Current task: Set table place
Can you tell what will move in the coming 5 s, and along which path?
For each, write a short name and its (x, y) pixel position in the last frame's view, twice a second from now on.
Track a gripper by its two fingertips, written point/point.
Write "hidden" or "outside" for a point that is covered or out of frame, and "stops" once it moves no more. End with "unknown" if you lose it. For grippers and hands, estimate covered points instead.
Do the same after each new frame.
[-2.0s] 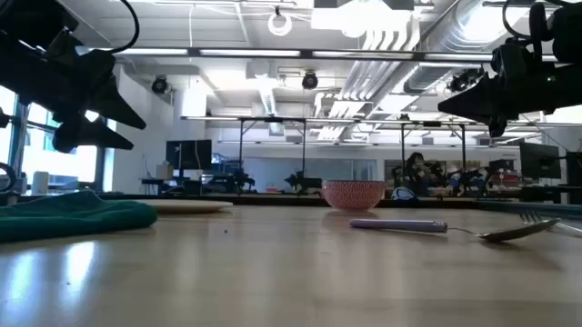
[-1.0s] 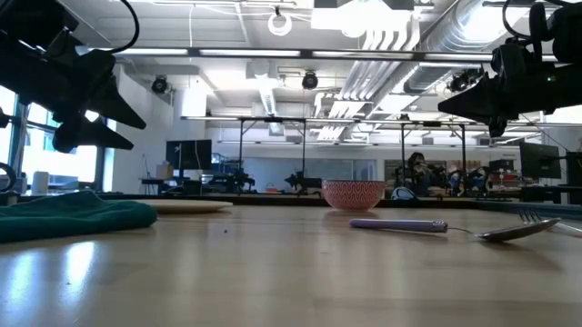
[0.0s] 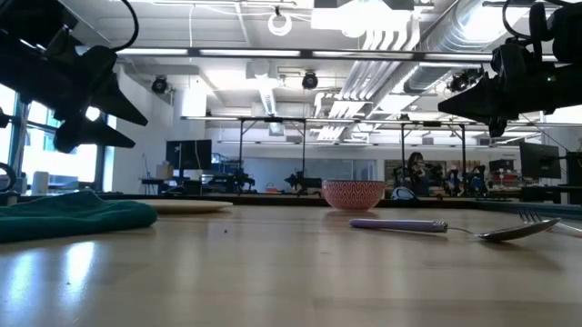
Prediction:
cream plate: (167, 206) (167, 206) (167, 206) (167, 206) (167, 206) (167, 206) (167, 206) (167, 206) (174, 207) (214, 209) (246, 212)
robot's left gripper: (135, 144)/(147, 124) (135, 145)/(150, 119) (140, 138)/(154, 110) (138, 140)/(153, 112) (140, 143)/(150, 123) (167, 122)/(167, 122) (186, 182)/(186, 182) (177, 202)/(177, 202) (180, 212)/(180, 212) (234, 212)/(234, 212) (278, 196)/(278, 196)
robot's right gripper: (438, 108)/(438, 108) (438, 111)/(438, 111) (439, 111)/(439, 111) (439, 111)/(439, 112) (438, 104)/(438, 104) (440, 78)/(441, 78) (434, 33)/(434, 33) (425, 32)/(425, 32) (425, 32)/(425, 32) (425, 31)/(425, 31) (423, 24)/(423, 24)

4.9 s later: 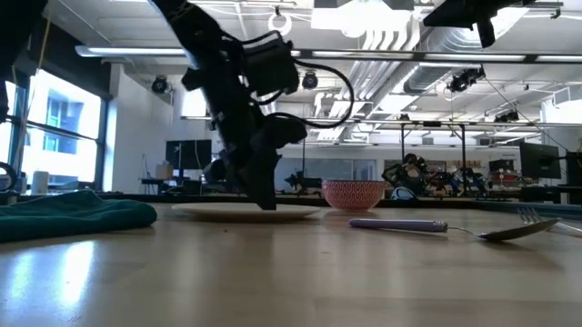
cream plate: (246, 212) (246, 212) (264, 212) (285, 213) (293, 213) stops
red patterned bowl: (353, 194) (353, 194) (353, 194) (353, 194) (353, 194) (353, 194) (353, 194) (357, 193) (322, 118) (309, 149) (297, 181)
robot's left gripper: (274, 210)/(274, 210) (245, 157)/(245, 157) (211, 211)/(211, 211) (262, 208)/(262, 208) (283, 141)/(283, 141) (224, 92)/(229, 91) (194, 69)/(205, 67) stops
robot's right gripper: (423, 23)/(423, 23) (423, 26)/(423, 26) (424, 29)/(424, 29) (424, 28)/(424, 28) (414, 57)/(414, 57) (383, 120)/(389, 123) (370, 183)/(382, 182) (370, 191)/(371, 191) (335, 124)/(335, 124) (315, 170)/(315, 170) (313, 184)/(313, 184)

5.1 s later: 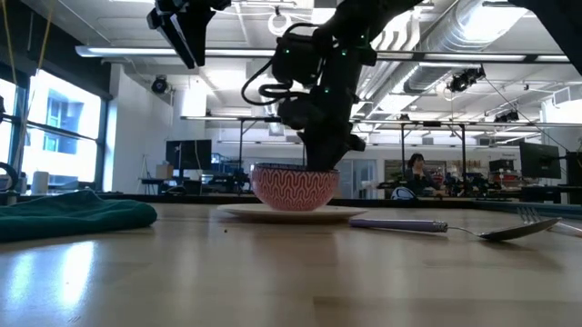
metal fork: (564, 225) (564, 225) (564, 225) (564, 225) (564, 225) (552, 215) (487, 169) (410, 148) (393, 187) (393, 204) (397, 208)
robot's left gripper: (191, 68)/(201, 66) (191, 68)/(201, 66) (212, 64)/(219, 61) (216, 63)/(221, 61) (216, 63)/(220, 60) (216, 63)/(220, 60) (216, 63)/(220, 60) (212, 64)/(215, 61) stops
robot's right gripper: (312, 184)/(313, 184) (314, 176)/(320, 178) (401, 103)/(411, 104) (540, 140)/(564, 141) (567, 202)/outside (560, 244)/(579, 246) (474, 168)/(474, 168) (411, 143)/(411, 143) (387, 195)/(387, 195) (396, 206)/(396, 206) (399, 206)/(399, 206)

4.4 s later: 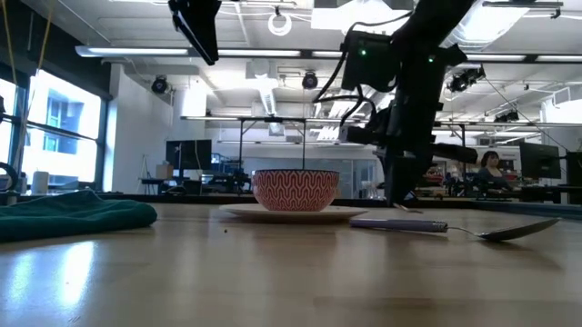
metal fork: (392, 203) (396, 207) (400, 212) stops
spoon with purple handle: (456, 228) (456, 228) (456, 228) (456, 228) (456, 228) (456, 228) (456, 228) (451, 228) (437, 212) (420, 176) (401, 127)
robot's left gripper: (212, 64)/(215, 61) (212, 64)/(215, 61) (212, 64)/(215, 61) (212, 65)/(215, 61) (211, 65)/(215, 61) (212, 64)/(215, 61) (212, 64)/(214, 61) (212, 64)/(214, 61) (212, 64)/(214, 60) (212, 64)/(214, 60) (237, 46)/(235, 29)
robot's right gripper: (392, 205)/(392, 205) (399, 206)/(399, 206) (401, 207)/(401, 207) (399, 219)/(400, 219) (386, 201)/(397, 203) (440, 167)/(452, 174) (439, 195)/(450, 202) (439, 229)/(446, 233) (448, 240)/(452, 240) (444, 244)/(444, 244) (439, 68)/(439, 68)

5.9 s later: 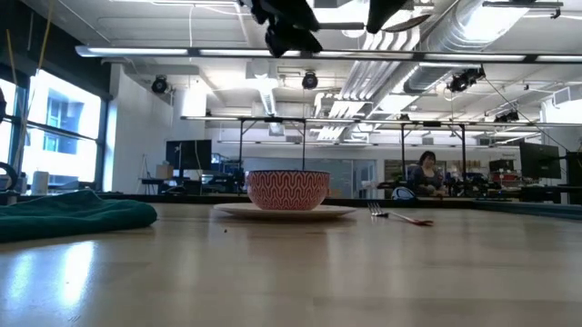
spoon with purple handle: (366, 25) (356, 28) (354, 29) (352, 30) (350, 31) (330, 57) (303, 93) (275, 118) (260, 133) (258, 155) (257, 167)
robot's left gripper: (320, 50)/(319, 31) (328, 33)/(328, 14) (322, 52)/(322, 35) (323, 42)/(324, 36) (324, 40)/(324, 39) (313, 56)/(313, 55) (279, 94)/(279, 93) (257, 116)/(257, 115) (247, 122)/(248, 120) (244, 143)/(245, 142) (242, 161)/(243, 160)
robot's right gripper: (373, 32)/(373, 32) (365, 35)/(365, 35) (356, 32)/(356, 32) (356, 32)/(356, 32) (356, 33)/(356, 33) (356, 32)/(357, 33) (394, 38)/(399, 41) outside outside/(419, 1) stops

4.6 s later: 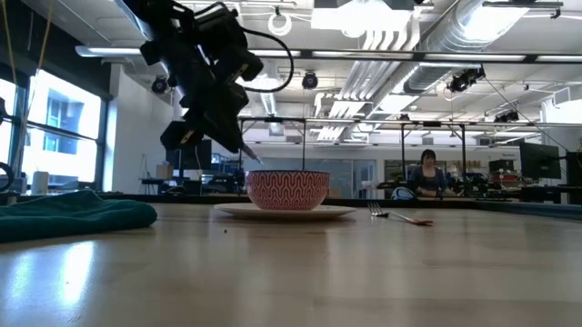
spoon with purple handle: (257, 160) (256, 169) (256, 169) (256, 170) (256, 170) (256, 170) (256, 170) (256, 170) (257, 171) (264, 175) (267, 176)
green cloth napkin: (69, 216) (69, 216) (69, 216) (69, 216) (69, 216) (69, 216) (69, 216) (67, 217) (82, 212) (92, 208) (95, 208)
robot's left gripper: (241, 149)/(243, 147) (242, 161)/(244, 160) (242, 163)/(243, 162) (241, 165)/(250, 157) (233, 151)/(242, 144) (211, 82)/(213, 81) (85, 143)/(85, 143) (28, 227)/(28, 227) (83, 221)/(83, 221) (127, 213)/(127, 213) (138, 196)/(138, 196)
robot's right gripper: (416, 2)/(418, 4) (416, 2)/(418, 4) (416, 2)/(418, 4) (416, 2)/(418, 4) (417, 2)/(419, 5) (413, 10)/(415, 10) (411, 28)/(411, 28) stops

